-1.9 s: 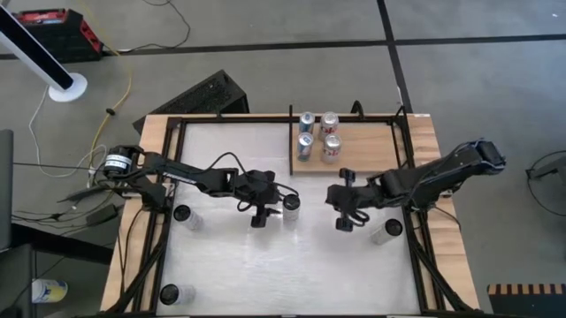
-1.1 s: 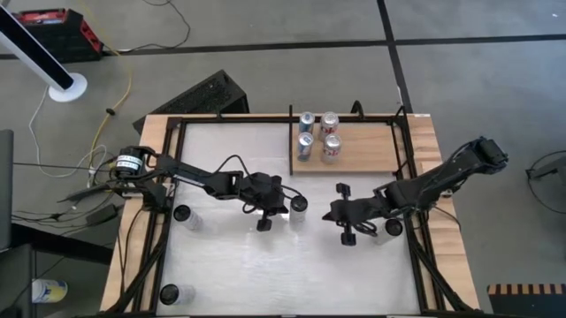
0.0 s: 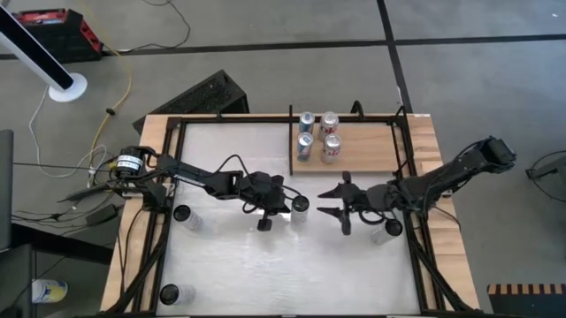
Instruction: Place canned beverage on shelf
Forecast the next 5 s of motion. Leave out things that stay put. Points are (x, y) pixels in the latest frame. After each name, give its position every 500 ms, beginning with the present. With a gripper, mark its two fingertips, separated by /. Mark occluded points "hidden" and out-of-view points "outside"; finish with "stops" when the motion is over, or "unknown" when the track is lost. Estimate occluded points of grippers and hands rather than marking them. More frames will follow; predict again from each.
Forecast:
tall silver can with black lid: (300, 209) (300, 209) (301, 209) (301, 209) (301, 209) (302, 208) (338, 179) (358, 151) (359, 146) stops
robot's left gripper: (291, 212)/(291, 212) (292, 212)/(292, 212) (292, 212)/(292, 212) (292, 212)/(292, 212) (292, 212)/(292, 212) (292, 210)/(291, 212) (288, 195)/(288, 199) (288, 193)/(288, 198) (287, 194)/(287, 199) stops
robot's right gripper: (317, 208)/(318, 196) (305, 211)/(307, 195) (304, 208)/(305, 191) (304, 213)/(306, 190) (299, 215)/(301, 192) (302, 210)/(304, 195) (343, 181)/(345, 166) (357, 151)/(363, 138) (358, 142)/(364, 131) (354, 144)/(363, 129) (364, 147)/(372, 131)

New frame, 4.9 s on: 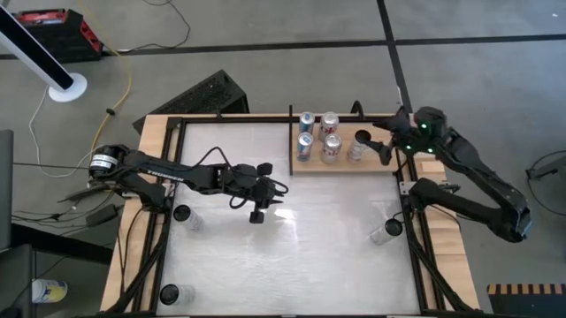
tall silver can with black lid: (358, 147) (358, 147) (358, 146) (357, 142) (355, 133) (355, 128) stops
robot's left gripper: (284, 197)/(283, 201) (285, 192)/(285, 197) (278, 188)/(278, 192) (271, 183)/(271, 187) (271, 183)/(270, 188) (270, 183)/(270, 188) (270, 183)/(269, 188) (269, 183)/(269, 188) (237, 186)/(237, 190) (195, 199)/(196, 205) (187, 205)/(193, 223)
robot's right gripper: (362, 141)/(371, 125) (363, 166)/(366, 159) (361, 161)/(361, 161) (360, 153)/(360, 153) (357, 143)/(357, 142) (358, 140)/(358, 140) (352, 133)/(352, 133) (353, 133)/(353, 133) (346, 151)/(346, 151) (337, 158)/(337, 158) (337, 158)/(337, 158)

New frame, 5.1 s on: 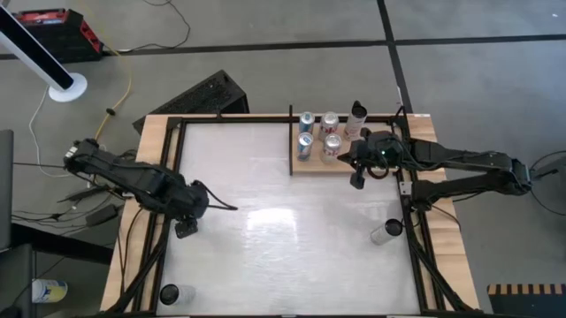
tall silver can with black lid: (187, 217) hidden hidden (253, 203) hidden hidden hidden (279, 211) stops
robot's left gripper: (188, 205)/(192, 225) (184, 205)/(188, 225) (185, 207)/(186, 222) (247, 190)/(244, 206) (283, 197)/(273, 208) (283, 200)/(271, 213) (281, 188)/(270, 211) (242, 163)/(241, 188) (245, 170)/(245, 195) stops
robot's right gripper: (337, 158)/(337, 158) (337, 159)/(337, 159) (338, 161)/(338, 161) (345, 182)/(345, 181) (345, 196)/(345, 195) (345, 195)/(345, 195) (340, 197)/(340, 194) (307, 204)/(306, 190) (282, 211)/(279, 193) (278, 214)/(274, 196) (277, 214)/(273, 197)

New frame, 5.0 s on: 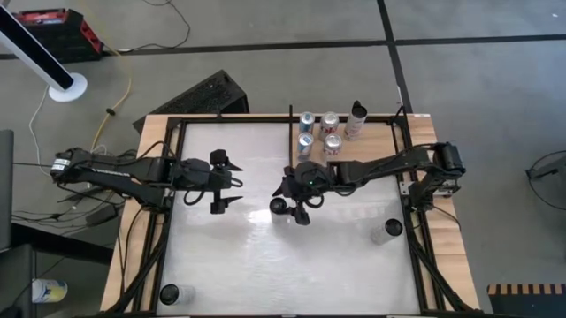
tall silver can with black lid: (279, 211) (277, 211) (302, 205) (345, 168) (357, 151) stops
robot's right gripper: (277, 214)/(273, 197) (276, 215)/(273, 198) (299, 208)/(296, 192) (348, 162)/(354, 147) (355, 144)/(362, 131) (351, 142)/(357, 131) (351, 142)/(357, 130) (351, 143)/(357, 131) (351, 143)/(357, 131) (350, 145)/(358, 130) (354, 142)/(361, 125)

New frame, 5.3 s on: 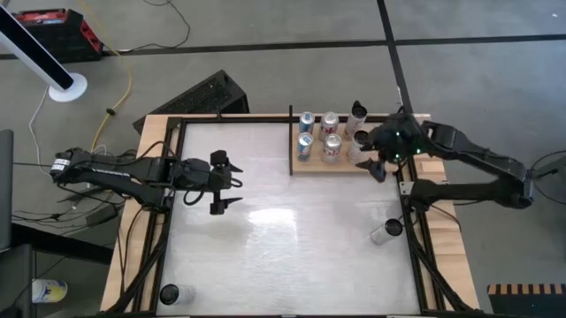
robot's right gripper: (355, 165)/(360, 150) (367, 209)/(370, 201) (391, 229)/(397, 225) (397, 227)/(406, 221) (392, 228)/(407, 219) (386, 233)/(402, 223) (387, 235)/(404, 224) (388, 234)/(404, 224) (387, 235)/(403, 224) (385, 234)/(399, 221) (388, 233)/(390, 216)

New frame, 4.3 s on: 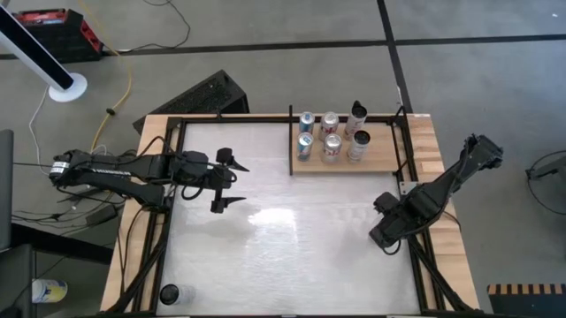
robot's right gripper: (385, 234)/(400, 222) (387, 234)/(394, 218) (388, 232)/(385, 214) (389, 234)/(386, 212) (388, 237)/(391, 215) (383, 229)/(395, 211) (372, 210)/(392, 200) (385, 215)/(407, 209) (384, 210)/(407, 210) (379, 211)/(402, 211) (379, 215)/(402, 215)

